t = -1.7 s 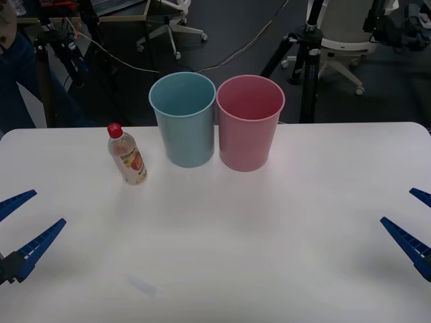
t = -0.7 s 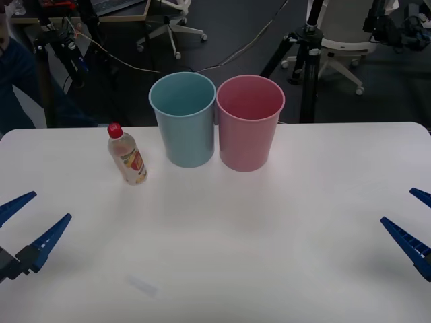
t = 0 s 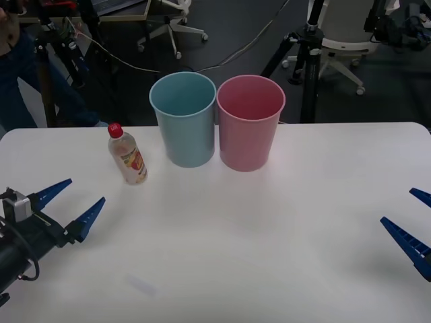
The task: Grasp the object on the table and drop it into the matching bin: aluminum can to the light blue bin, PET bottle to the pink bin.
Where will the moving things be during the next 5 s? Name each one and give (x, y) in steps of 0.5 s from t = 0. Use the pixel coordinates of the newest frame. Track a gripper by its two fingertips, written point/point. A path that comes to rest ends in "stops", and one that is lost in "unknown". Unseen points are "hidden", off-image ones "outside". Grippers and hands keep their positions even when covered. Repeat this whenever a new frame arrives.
clear PET bottle with red cap: (127, 155) (127, 155) (127, 155) (127, 155) (127, 156) (127, 158) (127, 161) (123, 178) (124, 176) (134, 153) (163, 115)
left gripper: (71, 180)/(104, 199) (86, 168)/(119, 185) (100, 157)/(132, 173) (114, 145)/(144, 161) (121, 142)/(148, 155) (122, 145)/(144, 156) (122, 150)/(140, 160) (115, 166)/(137, 176) (117, 167)/(141, 177) (128, 145)/(154, 155) (157, 109)/(185, 120)

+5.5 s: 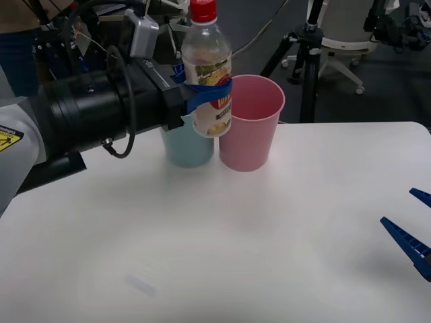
clear PET bottle with red cap: (208, 73) (229, 54) (249, 35) (260, 41) (268, 47) (262, 93) (253, 133) (247, 133) stops
left gripper: (204, 68)/(231, 81) (226, 48)/(250, 59) (247, 28)/(269, 37) (258, 34)/(279, 43) (266, 40)/(287, 49) (263, 34)/(296, 47) (259, 29)/(303, 45) (256, 27)/(298, 42) (239, 22)/(279, 39) (213, 17)/(245, 39) (180, 25)/(205, 49)

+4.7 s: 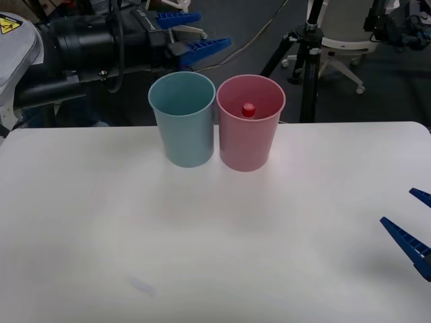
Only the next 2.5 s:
left gripper: (201, 16)/(230, 41) (163, 32)/(184, 56) (112, 68)/(137, 93) (59, 106)/(91, 131) (43, 149)/(80, 178) (32, 183)/(72, 213)

